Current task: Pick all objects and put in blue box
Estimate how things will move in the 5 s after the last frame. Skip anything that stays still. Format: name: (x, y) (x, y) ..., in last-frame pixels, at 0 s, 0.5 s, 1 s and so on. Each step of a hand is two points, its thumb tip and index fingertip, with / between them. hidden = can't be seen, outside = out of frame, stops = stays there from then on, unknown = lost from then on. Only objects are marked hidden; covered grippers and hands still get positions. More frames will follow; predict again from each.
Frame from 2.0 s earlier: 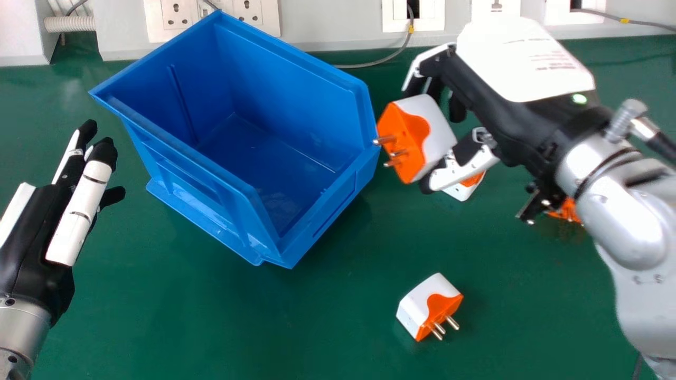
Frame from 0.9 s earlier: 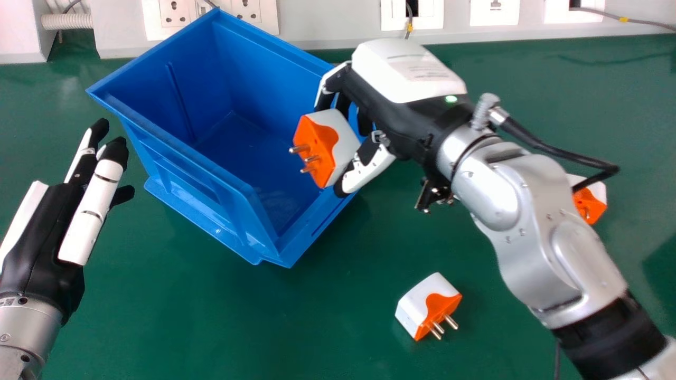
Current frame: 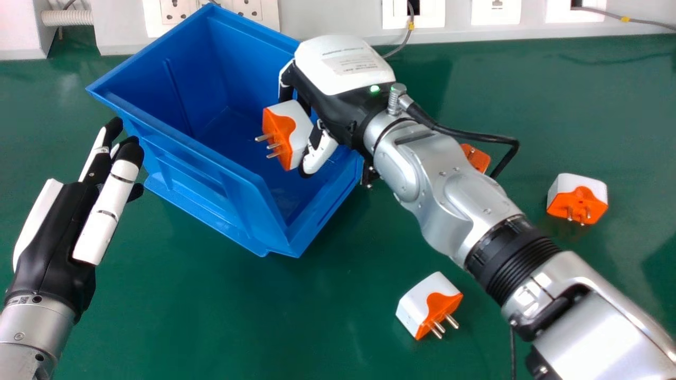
white and orange plug adapter: (288, 134) (283, 146) (281, 149) (281, 154) (278, 153) (274, 167) (273, 176) stops
left robot hand: (133, 146)/(116, 121) (148, 153)/(127, 128) (161, 153)/(136, 126) (164, 153)/(138, 126) (167, 154)/(140, 125) (168, 154)/(142, 125) (170, 153)/(143, 123) (172, 150)/(146, 120) (176, 146)/(150, 118) (172, 149)/(147, 122) (161, 152)/(137, 130)
right robot hand: (304, 172)/(285, 106) (299, 183)/(280, 115) (296, 186)/(278, 117) (294, 191)/(278, 122) (290, 191)/(276, 121) (293, 193)/(268, 96) (300, 185)/(262, 64) (305, 167)/(260, 35) (316, 148)/(300, 0) (384, 173)/(407, 0) (427, 223)/(503, 65)

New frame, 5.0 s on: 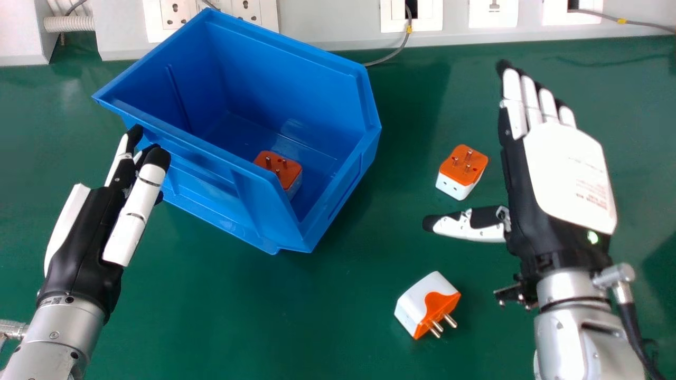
left robot hand: (161, 152)/(137, 130) (150, 156)/(133, 135) (131, 167)/(114, 141) (129, 172)/(113, 147) (129, 171)/(113, 144) (126, 171)/(111, 144) (124, 172)/(108, 145) (116, 171)/(100, 144) stops
right robot hand: (427, 223)/(503, 65) (451, 243)/(552, 115) (469, 252)/(563, 136) (504, 238)/(595, 126) (521, 248)/(600, 141) (523, 251)/(591, 144) (522, 250)/(579, 142) (526, 252)/(571, 150) (549, 255)/(586, 161) (569, 260)/(599, 169) (566, 259)/(594, 171)

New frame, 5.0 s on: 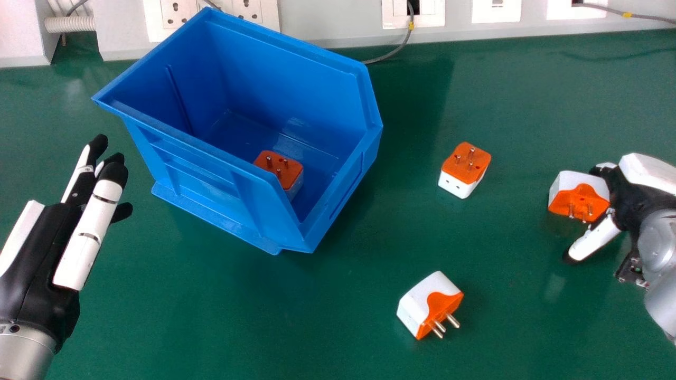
left robot hand: (117, 167)/(101, 139) (117, 165)/(101, 136) (117, 165)/(101, 137) (116, 166)/(100, 138) (115, 167)/(99, 139) (109, 164)/(92, 138) (106, 162)/(88, 136) (103, 160)/(84, 134) stops
right robot hand: (566, 259)/(594, 171) (565, 245)/(593, 158) (559, 242)/(585, 157) (552, 240)/(577, 156) (546, 237)/(569, 154) (542, 244)/(564, 163) (543, 242)/(566, 166) (548, 237)/(568, 168) (550, 234)/(568, 172) (553, 234)/(570, 179) (554, 227)/(571, 171)

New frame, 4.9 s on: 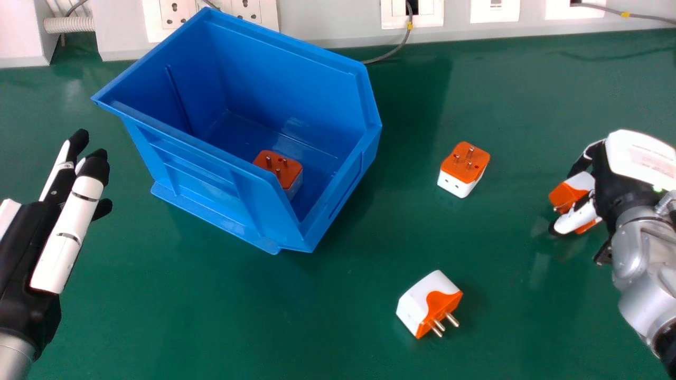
white and orange plug adapter: (580, 202) (582, 181) (574, 152) (554, 136) (509, 151) (445, 155) (378, 155) (347, 148) (329, 141) (310, 138) (296, 135)
left robot hand: (98, 159)/(82, 134) (112, 158)/(94, 131) (114, 160)/(97, 135) (116, 160)/(100, 137) (115, 158)/(100, 134) (122, 156)/(105, 132) (131, 155)/(112, 130) (135, 155)/(116, 130) (138, 156)/(119, 129) (143, 157)/(124, 129) (150, 157)/(126, 130)
right robot hand: (553, 230)/(570, 175) (556, 213)/(573, 154) (552, 190)/(563, 126) (532, 182)/(539, 109) (487, 201)/(484, 123) (431, 205)/(419, 129) (373, 205)/(354, 131) (342, 195)/(324, 126) (328, 186)/(306, 120) (313, 182)/(289, 120) (300, 180)/(276, 117)

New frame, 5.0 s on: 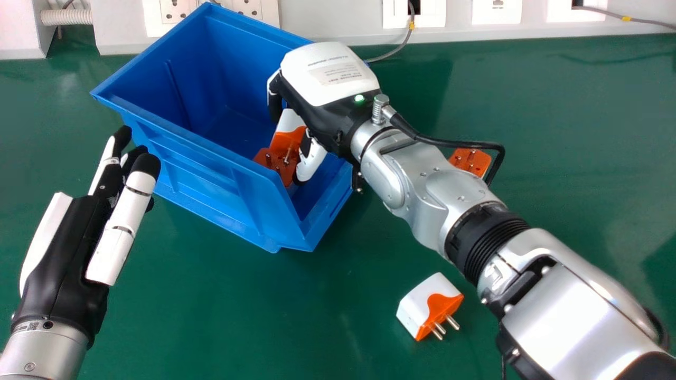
white and orange plug adapter: (277, 174) (277, 174) (277, 174) (270, 170) (255, 160) (250, 157) stops
white and orange plug adapter: (295, 135) (277, 140) (282, 150) (286, 161) (282, 175) (281, 181) stops
left robot hand: (150, 157)/(126, 130) (155, 161)/(128, 134) (156, 162)/(129, 134) (156, 163)/(129, 135) (155, 163)/(129, 137) (161, 162)/(134, 134) (164, 160)/(137, 132) (165, 159)/(139, 131) (164, 159)/(139, 131) (161, 161)/(137, 133) (158, 160)/(134, 134)
right robot hand: (299, 179)/(276, 117) (284, 183)/(258, 120) (289, 191)/(263, 131) (293, 193)/(264, 123) (295, 189)/(256, 91) (296, 170)/(249, 60) (318, 160)/(283, 35) (349, 160)/(336, 12) (381, 175)/(396, 14) (414, 207)/(464, 44) (434, 228)/(494, 85)

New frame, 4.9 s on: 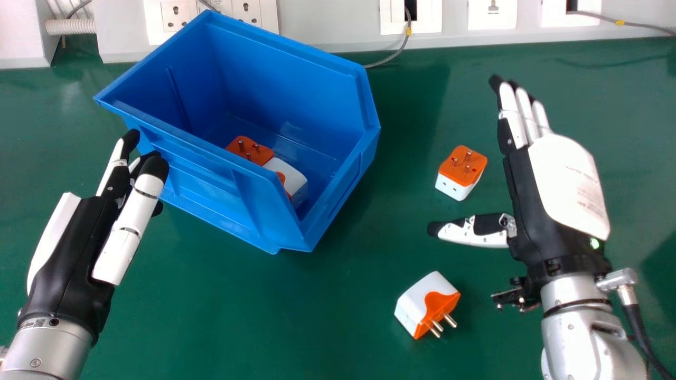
white and orange plug adapter: (463, 171) (463, 171) (463, 171) (463, 171) (463, 171) (463, 171) (462, 177) (462, 185) stops
right robot hand: (432, 229)/(495, 81) (439, 226)/(492, 95) (446, 223)/(488, 110) (450, 220)/(482, 124) (449, 220)/(472, 138) (451, 220)/(474, 142) (448, 214)/(468, 149) (442, 213)/(461, 154) (439, 216)/(458, 158) (439, 221)/(458, 159) (440, 223)/(457, 159)

